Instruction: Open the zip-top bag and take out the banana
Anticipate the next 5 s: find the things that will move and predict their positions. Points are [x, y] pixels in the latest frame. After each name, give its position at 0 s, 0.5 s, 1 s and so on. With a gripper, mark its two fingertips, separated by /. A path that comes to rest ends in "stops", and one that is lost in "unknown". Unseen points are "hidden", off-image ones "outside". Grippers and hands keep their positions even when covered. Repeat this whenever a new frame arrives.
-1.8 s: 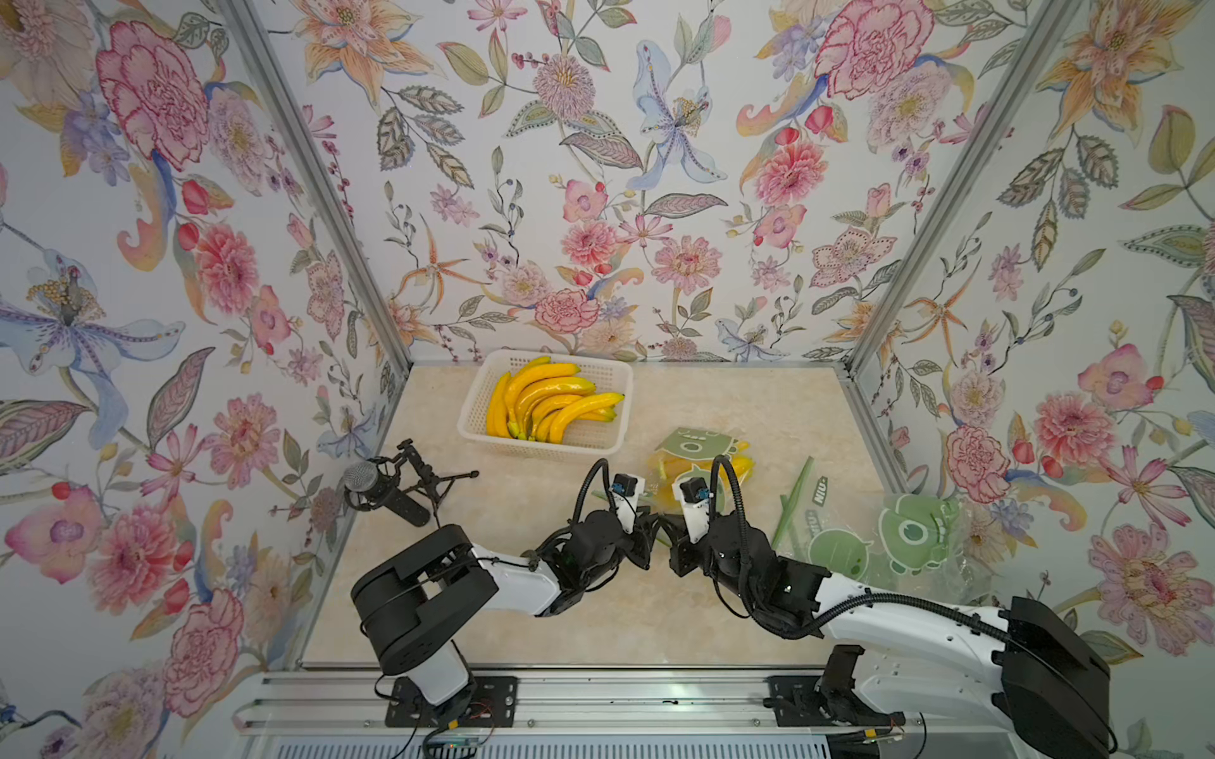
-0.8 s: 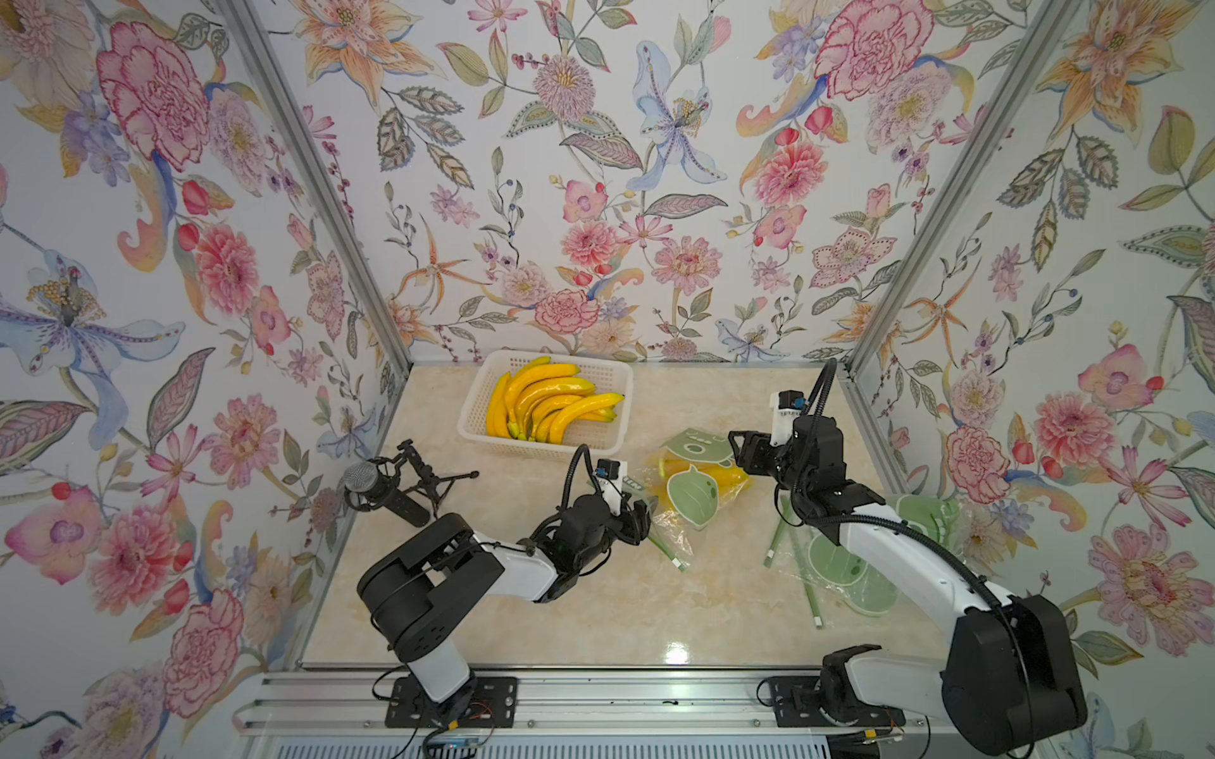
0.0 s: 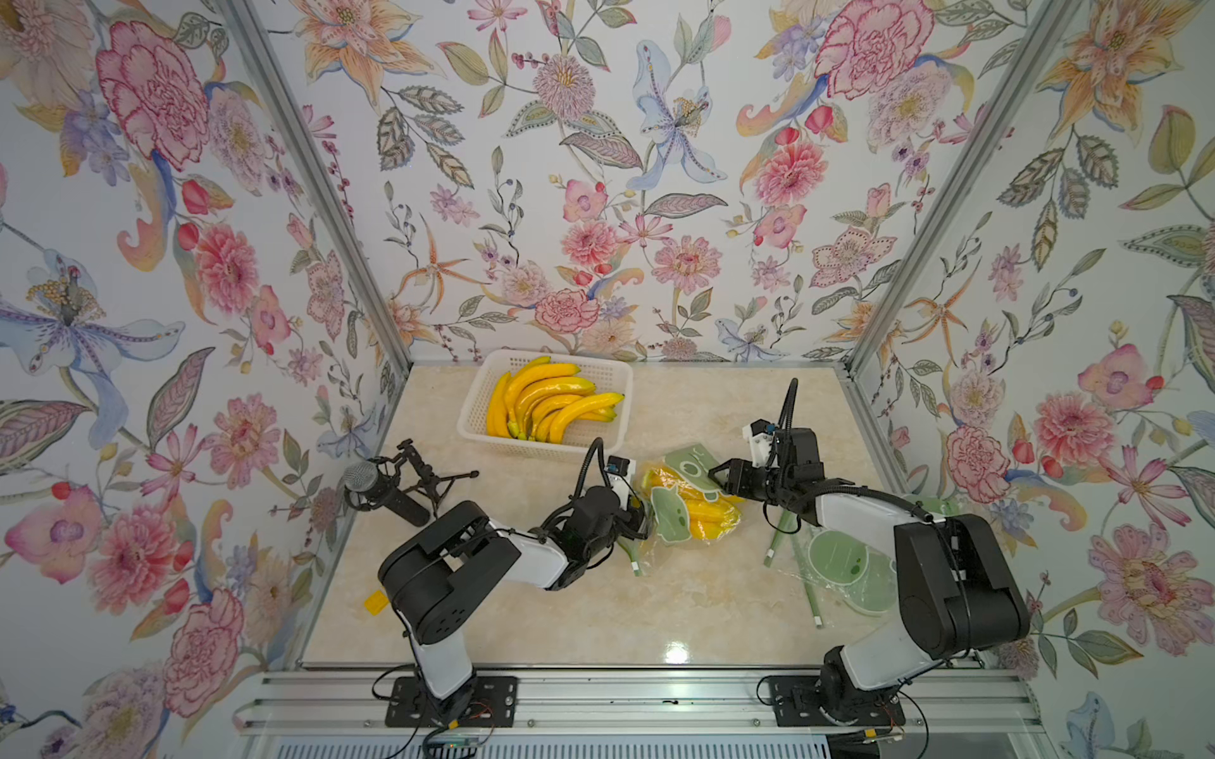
clear zip-top bag with green print: [680, 503] [682, 513] [684, 521] [684, 528] [676, 537] [666, 545] [665, 546] [678, 537] stops
single yellow banana: [678, 488] [676, 496] [676, 504] [674, 510] [667, 518] [659, 526] [658, 525] [670, 520] stops
single yellow banana: [695, 520] [695, 531] [696, 541] [697, 549] [691, 557] [681, 564] [681, 565] [697, 556] stops
bunch of yellow bananas: [697, 507] [698, 517] [700, 525] [700, 533] [693, 540] [683, 545] [683, 544] [697, 537] stops
left gripper: [645, 510]/[647, 518] [647, 520]/[649, 534] [649, 535]/[650, 549] [644, 550]/[644, 564] [631, 564]/[631, 577] [621, 573]/[621, 585] [620, 573]/[619, 586] [628, 570]/[624, 581] [629, 574]/[623, 586] [636, 567]/[635, 583] [643, 559]/[646, 579]
right gripper: [710, 471]/[714, 478] [711, 482]/[715, 488] [713, 487]/[717, 492] [712, 492]/[716, 498] [707, 499]/[711, 505] [702, 503]/[706, 509] [698, 502]/[702, 508] [720, 491]/[723, 497] stops

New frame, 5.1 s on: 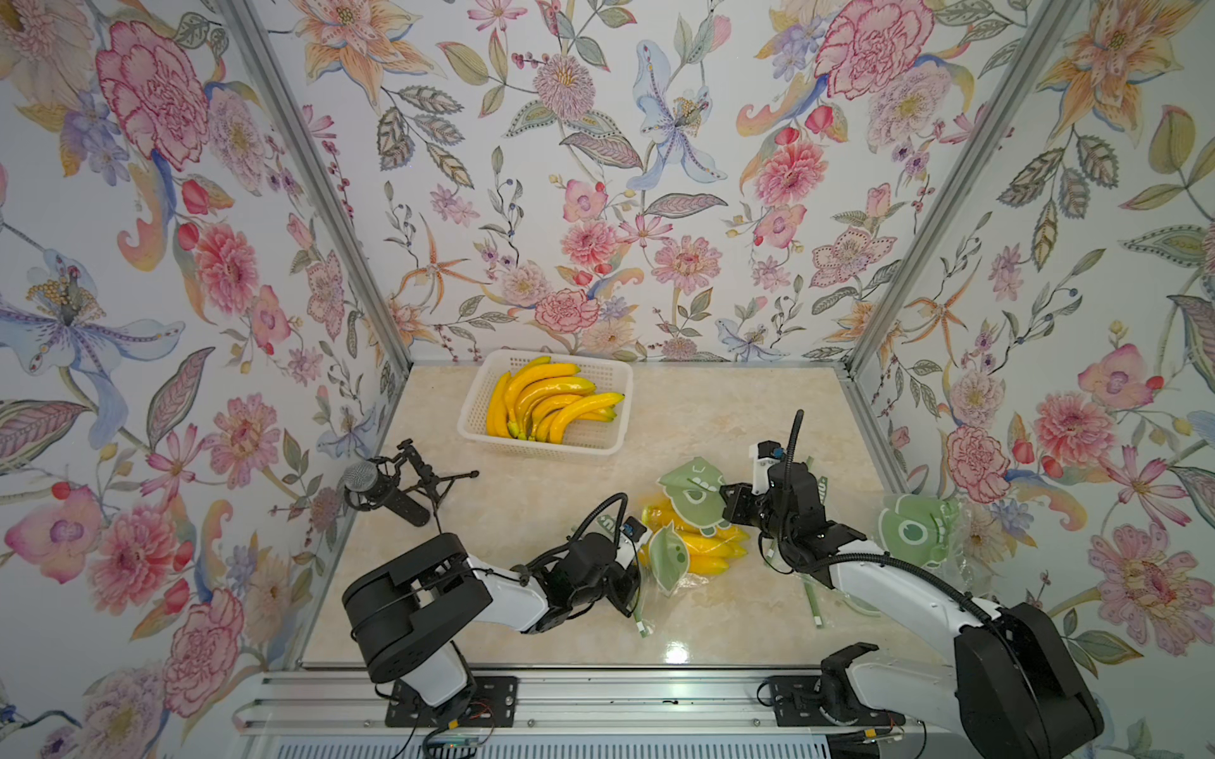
clear zip-top bag with green print: [680, 539] [694, 529] [703, 522] [710, 514] stops
single yellow banana: [674, 522] [650, 522] [611, 466] [568, 397] [573, 383] [563, 395] stops
single yellow banana: [701, 558] [718, 548] [725, 541] [729, 535] [729, 535] [729, 535] [728, 535] [725, 535] [720, 537] [714, 533] [712, 532]
bunch of yellow bananas: [701, 539] [718, 525] [726, 518] [733, 514] [731, 514] [731, 514] [730, 514] [727, 514] [724, 514] stops
left gripper: [644, 558]/[647, 579] [612, 545]/[624, 557] [577, 485]/[593, 494] [541, 414]/[560, 421] [553, 385]/[565, 401] [546, 406]/[562, 424] [585, 467]/[596, 479] [629, 503]/[638, 509] [651, 503]/[655, 513] [657, 489]/[661, 503] [662, 486]/[663, 501]
right gripper: [720, 490]/[723, 495] [753, 485]/[755, 491] [767, 486]/[769, 492] [777, 490]/[778, 495] [775, 490]/[777, 495] [775, 490]/[777, 495] [773, 489]/[775, 495] [768, 488]/[770, 494] [762, 491]/[764, 497] stops

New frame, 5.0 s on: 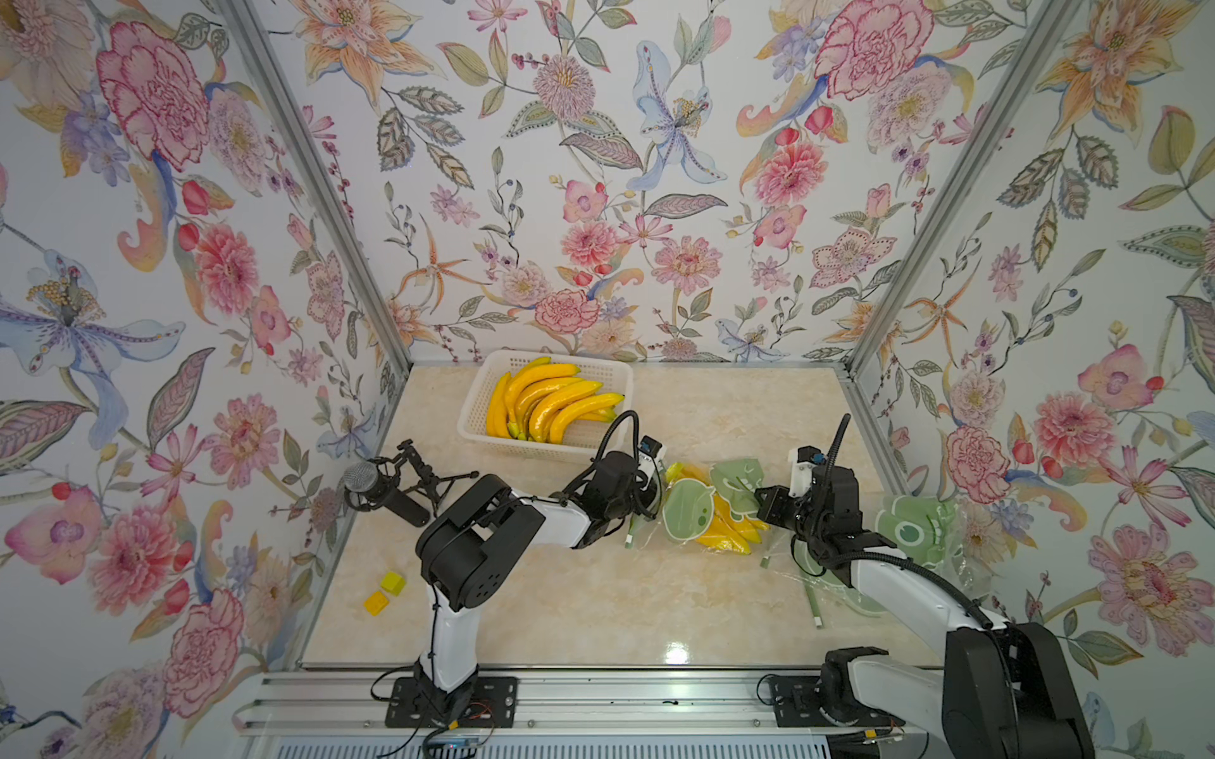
clear zip-top bag with green print: [704, 507] [704, 507] [710, 510] [714, 509] [707, 517] [709, 526] stops
single yellow banana: [712, 531] [714, 535] [716, 537] [696, 537] [656, 542] [640, 547] [629, 554] [589, 517] [565, 431] [578, 434] [584, 436]
left gripper: [663, 486]/[664, 501] [647, 495]/[649, 509] [676, 501]/[678, 517] [692, 504]/[683, 525] [654, 519]/[644, 536] [635, 525]/[625, 542] [622, 533]/[610, 550] [578, 501]/[565, 517] [547, 418]/[541, 435] [564, 421]/[560, 439] [573, 427]/[583, 446]
right gripper: [754, 491]/[756, 497] [759, 490]/[761, 495] [758, 491]/[759, 497] [756, 491]/[758, 497] [766, 490]/[768, 495] [774, 490]/[775, 495] stops

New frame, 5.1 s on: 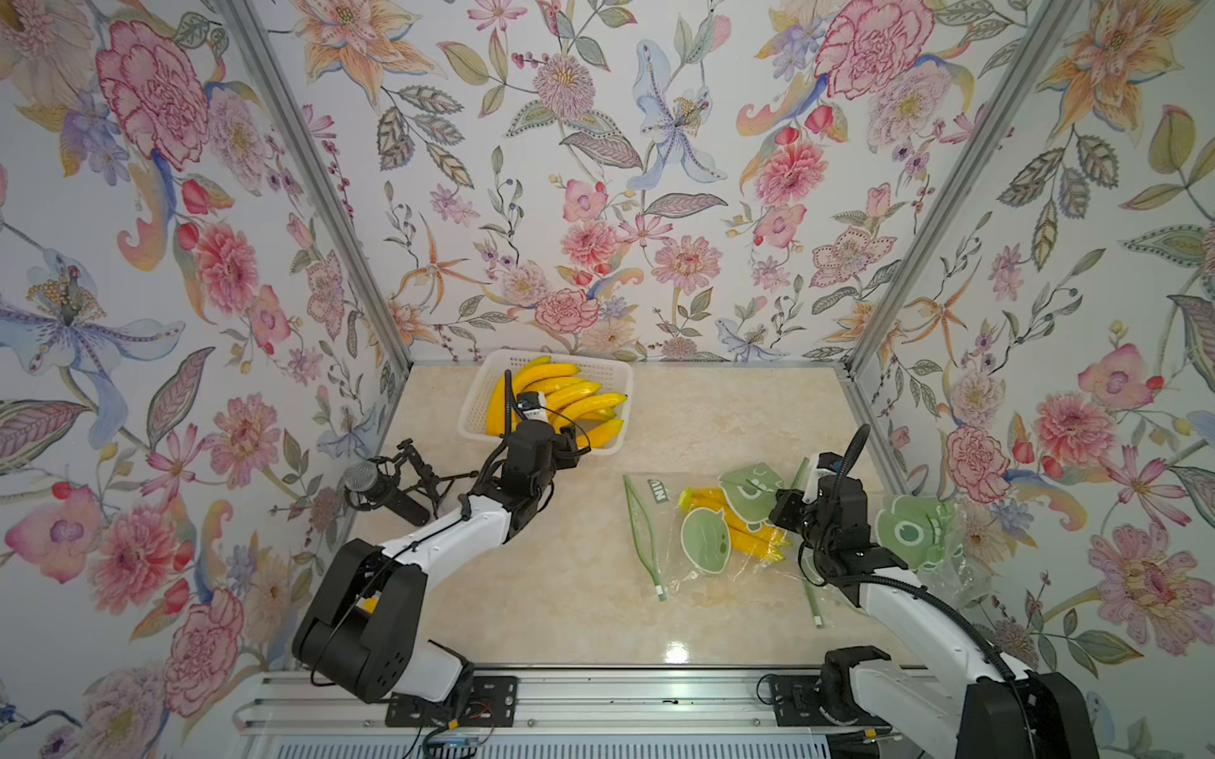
bunch of yellow bananas: [733, 524] [730, 524] [727, 524] [724, 527] [723, 528] [722, 528] [707, 527] [683, 525] [659, 524] [628, 479] [598, 434]
left gripper: [575, 429]/[589, 448] [625, 502]/[630, 518] [645, 522]/[643, 539] [659, 528]/[657, 543] [672, 509]/[669, 524] [673, 497]/[672, 510] [656, 500]/[658, 510] [633, 508]/[639, 516] [609, 516]/[619, 522] [578, 479]/[588, 485] [546, 442]/[557, 447]
right gripper: [775, 491]/[777, 497] [770, 491]/[772, 497] [767, 492]/[769, 498] [759, 494]/[761, 500] [751, 496]/[753, 502] [748, 496]/[750, 502] [756, 492]/[758, 498] [769, 487]/[771, 493] [782, 482]/[784, 488] stops

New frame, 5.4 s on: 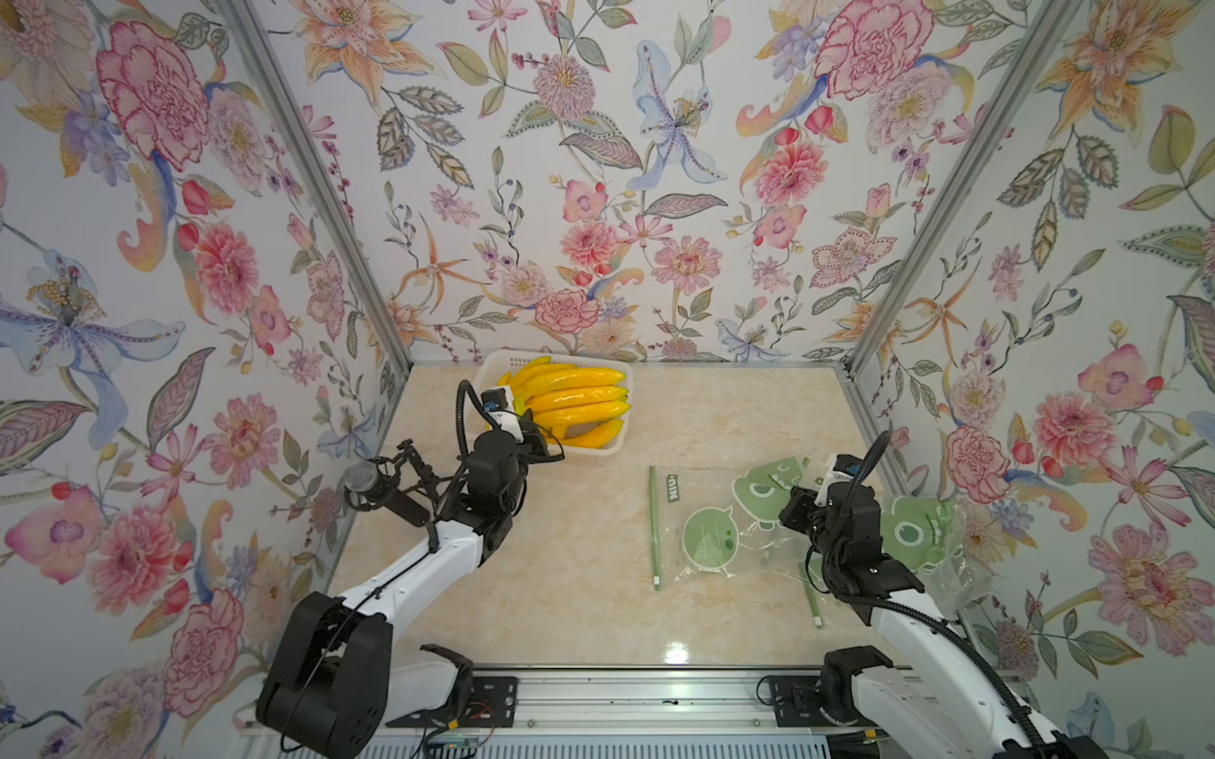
clear zip-top bag with green print: [731, 524] [731, 524] [729, 524] [746, 517] [791, 507] [833, 514] [814, 512] [807, 533] [812, 532] [821, 535] [836, 539]
left gripper: [520, 412]/[532, 417] [530, 419]/[539, 429] [524, 414]/[546, 424] [516, 428]/[540, 432] [511, 456]/[535, 457] [513, 467]/[539, 467] [520, 476]/[547, 476] [522, 476]/[549, 476] [695, 498]/[697, 530] [756, 525]/[754, 558] [788, 551]/[784, 581]
right gripper: [792, 490]/[794, 495] [792, 491]/[794, 497] [790, 491]/[792, 497] [805, 478]/[808, 483] [853, 461]/[857, 467] [906, 471]/[911, 476] [784, 438]/[803, 444] [814, 503]/[805, 526] [841, 490]/[830, 511] [848, 502]/[835, 523] [856, 504]/[842, 523]

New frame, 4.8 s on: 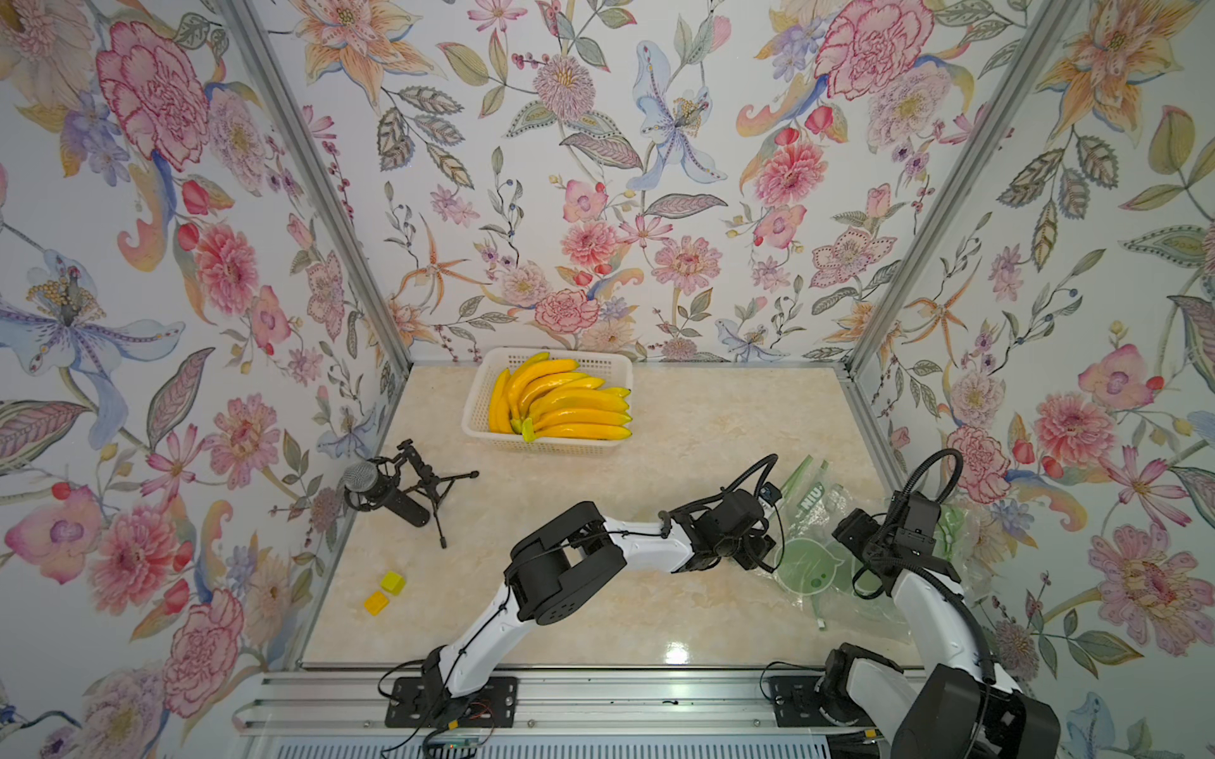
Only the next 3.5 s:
left gripper: [777, 541]/[775, 571] [805, 565]/[799, 596] [812, 560]/[807, 590] [684, 533]/[702, 551] [555, 506]/[598, 513] [452, 483]/[513, 481] [450, 476]/[506, 474] [449, 469]/[498, 468]
right gripper: [849, 512]/[835, 533] [868, 491]/[852, 509] [862, 459]/[847, 480] [829, 469]/[833, 481] [795, 478]/[818, 483] [769, 484]/[808, 483] [771, 476]/[811, 476] [774, 468]/[815, 469]

